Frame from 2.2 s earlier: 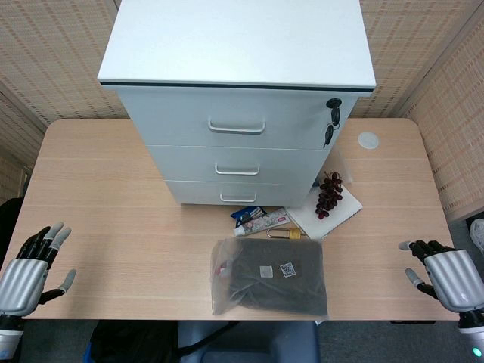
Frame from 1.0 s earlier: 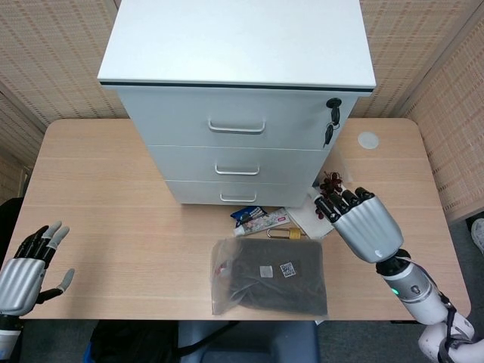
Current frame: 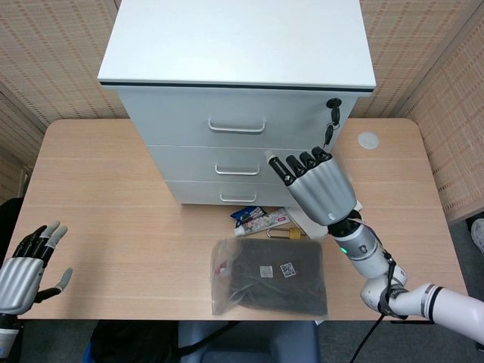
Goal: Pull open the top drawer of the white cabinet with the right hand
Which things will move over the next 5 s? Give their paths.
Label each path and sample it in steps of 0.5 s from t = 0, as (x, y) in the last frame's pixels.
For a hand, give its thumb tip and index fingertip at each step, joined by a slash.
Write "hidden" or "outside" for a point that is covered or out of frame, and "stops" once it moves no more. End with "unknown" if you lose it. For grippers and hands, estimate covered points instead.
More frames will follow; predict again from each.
white drawer with handle and keyed lock: (237, 118) (237, 118) (237, 118) (237, 118) (236, 118) (236, 120) (236, 124) (236, 127) (236, 131) (235, 135) (235, 139)
right robot hand: (287, 187)/(268, 154) (278, 174)/(259, 140) (272, 163)/(253, 132) (269, 158)/(249, 128) (265, 156)/(244, 127) (263, 158)/(240, 130) (264, 166)/(241, 138) (266, 175)/(243, 146) (267, 184)/(244, 155) (267, 193)/(245, 164) (268, 201)/(245, 171)

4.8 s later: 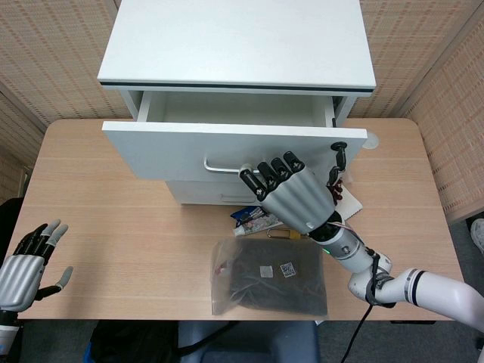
white drawer with handle and keyed lock: (235, 138) (235, 142) (234, 145) (234, 149) stops
right robot hand: (268, 197)/(245, 168) (269, 206)/(245, 176) (270, 213)/(246, 183) (272, 220)/(248, 190) (273, 225)/(249, 194) (276, 228)/(243, 190) (283, 236)/(240, 195) (291, 251)/(248, 213) (315, 256)/(277, 222) (338, 258)/(333, 245) (386, 264)/(381, 248)

